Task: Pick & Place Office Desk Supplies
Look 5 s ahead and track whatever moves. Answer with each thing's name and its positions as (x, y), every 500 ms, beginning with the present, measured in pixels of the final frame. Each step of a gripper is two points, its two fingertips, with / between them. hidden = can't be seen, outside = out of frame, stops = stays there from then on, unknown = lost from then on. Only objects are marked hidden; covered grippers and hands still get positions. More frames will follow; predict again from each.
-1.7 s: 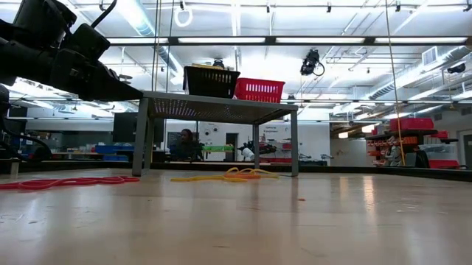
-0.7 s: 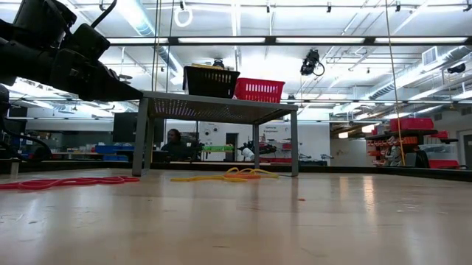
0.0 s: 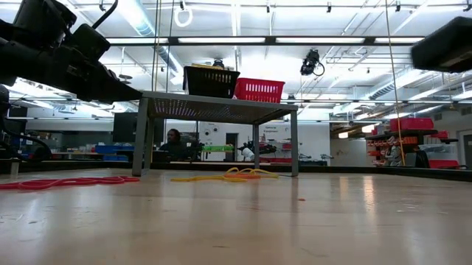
green plastic basket: hidden (431, 140) (378, 156) (376, 165) (382, 166) (382, 166) (382, 166) (382, 166) (385, 166) (397, 166) (400, 166)
right gripper: outside (383, 147)/(395, 151) (312, 163)/(320, 164) (298, 163)/(320, 165) (282, 140)/(300, 146) (251, 122)/(261, 132) (245, 145)/(254, 153) (239, 168)/(246, 174) (245, 173)/(248, 175) (244, 165)/(247, 167) (242, 167)/(246, 170)

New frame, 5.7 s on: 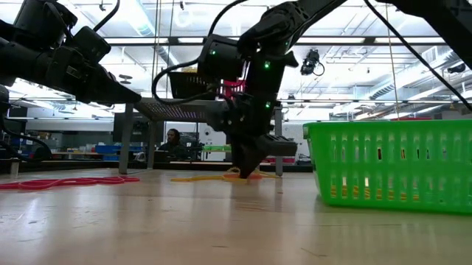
yellow rubber band: (251, 173) (259, 167) (267, 135) (271, 125) (273, 132) (274, 89) (325, 34) (373, 67) (380, 127) (361, 151) (363, 166)
orange rubber band: (244, 176) (253, 167) (258, 127) (263, 113) (264, 152) (270, 179) (274, 181) stops
right gripper: (237, 172)/(243, 179) (253, 162)/(257, 164) (263, 121)/(265, 123) (266, 104)/(269, 105) (274, 97)/(278, 99) (287, 49)/(290, 51) outside (381, 46)/(386, 48) (365, 88)/(371, 89) (332, 116)/(350, 116) (327, 113)/(352, 113)

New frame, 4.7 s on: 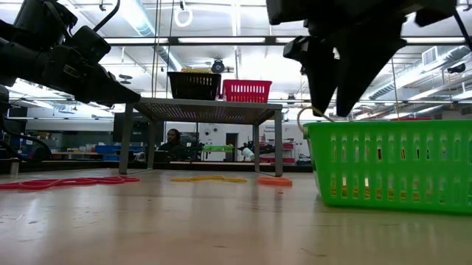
yellow rubber band: (353, 149) (370, 176) (378, 187) stops
orange rubber band: (274, 181) (274, 181) (274, 181) (274, 181) (274, 181) (275, 181) (272, 137) (348, 105) (388, 137) (415, 184) (420, 193)
right gripper: (318, 116)/(342, 116) (333, 112)/(359, 111) (322, 126)/(345, 125) (296, 151)/(312, 153) (269, 176)/(278, 180) (263, 182)/(267, 184) (267, 130)/(270, 130) (341, 96)/(346, 96) (325, 95)/(336, 97) (281, 100)/(299, 105) (230, 122)/(238, 125)

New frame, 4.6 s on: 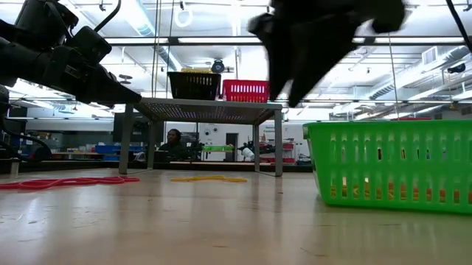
yellow rubber band: (209, 179) (209, 179) (209, 179) (209, 179) (210, 180) (228, 162) (319, 103) (350, 85) (339, 121) (331, 150) (331, 150)
right gripper: (273, 101)/(292, 107) (219, 128)/(225, 130) (214, 167)/(219, 169) (219, 176)/(221, 179) (218, 180)/(221, 181) (239, 128)/(242, 130) (320, 52)/(324, 54) (381, 26)/(385, 27) (362, 34)/(385, 22) (347, 50)/(383, 29) (347, 100)/(373, 92)

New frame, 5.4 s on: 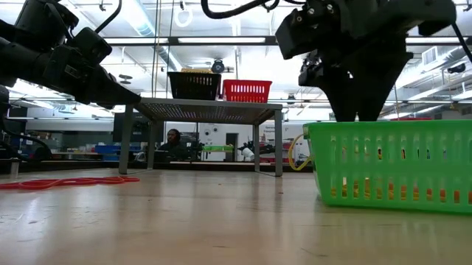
yellow rubber band: (378, 187) (378, 187) (378, 187) (378, 187) (378, 187) (382, 186) (387, 185) stops
yellow rubber band: (331, 150) (330, 150) (330, 150) (330, 150) (330, 150) (331, 152) (334, 152) (332, 150) (330, 143) (348, 107) (377, 164)
right gripper: (347, 140)/(366, 141) (333, 135)/(344, 136) (322, 133)/(327, 134) (320, 139)/(330, 140) (319, 144)/(331, 146) (319, 144)/(327, 146) (319, 138)/(324, 139) (301, 130)/(316, 132) (301, 114)/(316, 116) (337, 62)/(355, 55) (349, 93)/(373, 88)

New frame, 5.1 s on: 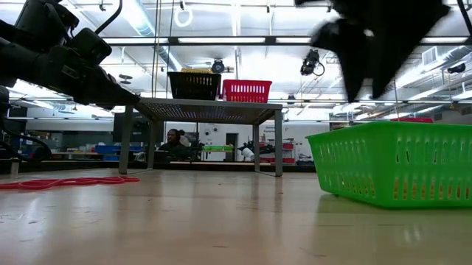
red rubber band: (102, 180) (102, 180) (102, 180) (103, 180) (118, 177) (158, 163) (199, 143) (208, 134) (204, 133) (217, 133) (221, 127)
left gripper: (139, 102)/(139, 99) (137, 104)/(137, 101) (126, 130)/(132, 125) (115, 170)/(132, 167) (128, 174)/(139, 172) (168, 136)/(172, 135) (198, 97)/(202, 95) (206, 85)/(209, 82) (207, 83)/(210, 80) (203, 90)/(208, 86) (184, 114)/(194, 110)
right gripper: (350, 103)/(375, 99) (205, 43)/(210, 48) (214, 97)/(223, 102) (273, 131)/(291, 134) (280, 131)/(301, 133) (278, 127)/(297, 131) (250, 116)/(260, 122) (218, 106)/(223, 111) (203, 103)/(207, 106) (220, 104)/(224, 106) (235, 81)/(239, 83)

